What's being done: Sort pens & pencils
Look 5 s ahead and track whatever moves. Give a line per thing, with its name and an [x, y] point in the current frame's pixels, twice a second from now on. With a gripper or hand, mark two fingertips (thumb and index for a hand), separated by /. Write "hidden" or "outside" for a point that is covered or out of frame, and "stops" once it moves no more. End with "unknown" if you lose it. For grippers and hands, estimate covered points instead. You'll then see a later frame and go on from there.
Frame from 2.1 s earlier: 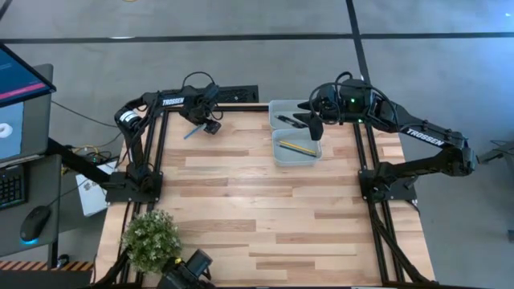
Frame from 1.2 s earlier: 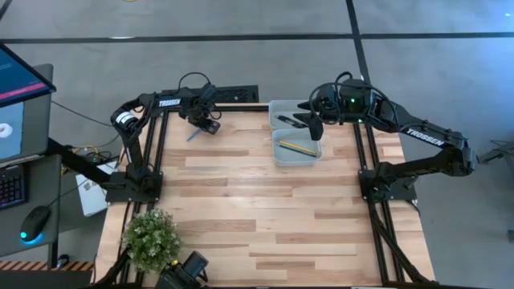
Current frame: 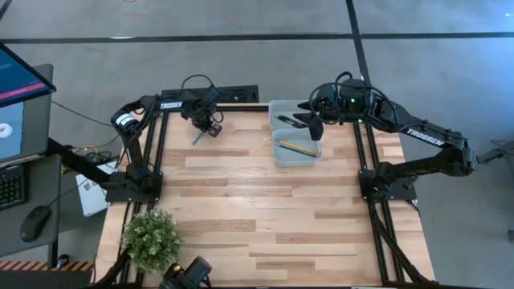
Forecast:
blue pencil: [202, 132] [210, 120] [218, 109] [227, 102] [238, 116] [244, 119] [251, 123] [254, 125] [254, 124] [255, 125] [260, 126]
robot's left gripper: [206, 132]/[206, 132] [212, 135]/[212, 135] [223, 120]/[223, 120] [226, 99]/[226, 99] [238, 115]/[238, 115] [244, 120]/[244, 120] [250, 120]/[250, 120] [255, 120]/[255, 120] [255, 120]/[255, 121] [255, 121]/[256, 122] [256, 124]/[256, 130]
robot's right gripper: [293, 115]/[298, 106] [293, 115]/[298, 106] [293, 115]/[298, 106] [292, 113]/[297, 105] [275, 111]/[278, 102] [259, 124]/[260, 112] [258, 118]/[258, 105] [254, 116]/[256, 103] [253, 114]/[254, 108] [253, 113]/[253, 110] [253, 117]/[253, 115]

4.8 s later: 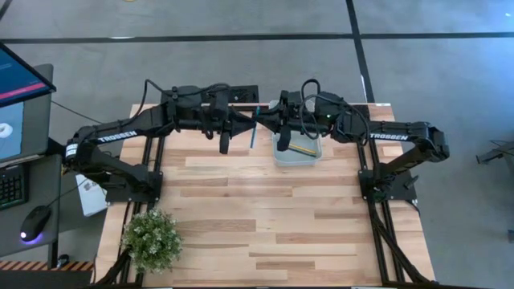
blue pencil: [255, 127] [267, 124] [284, 134] [295, 143] [298, 151] stops
robot's left gripper: [256, 121]/[256, 124] [252, 128]/[253, 135] [247, 128]/[248, 135] [246, 129]/[247, 135] [245, 129]/[246, 136] [245, 129]/[246, 136] [245, 129]/[246, 136] [229, 114]/[230, 120] [192, 117]/[194, 123] [185, 132]/[187, 137] [186, 136]/[188, 141]
robot's right gripper: [253, 116]/[253, 114] [259, 115]/[260, 113] [279, 125]/[280, 123] [285, 143]/[285, 141] [286, 154]/[287, 151] [287, 155]/[288, 152] [285, 148]/[287, 145] [288, 121]/[290, 118] [315, 123]/[316, 119] [311, 151]/[312, 148] [317, 144]/[318, 141]

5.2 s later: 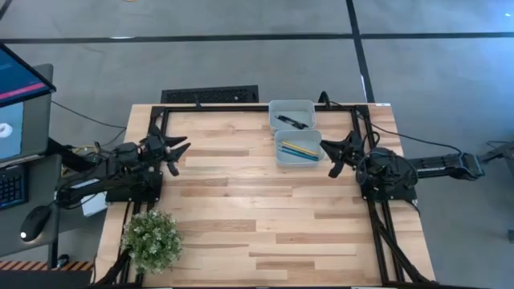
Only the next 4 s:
human hand: outside outside outside outside outside outside [3, 230]/[22, 214] [17, 222]/[33, 206] [16, 230]/[31, 215]

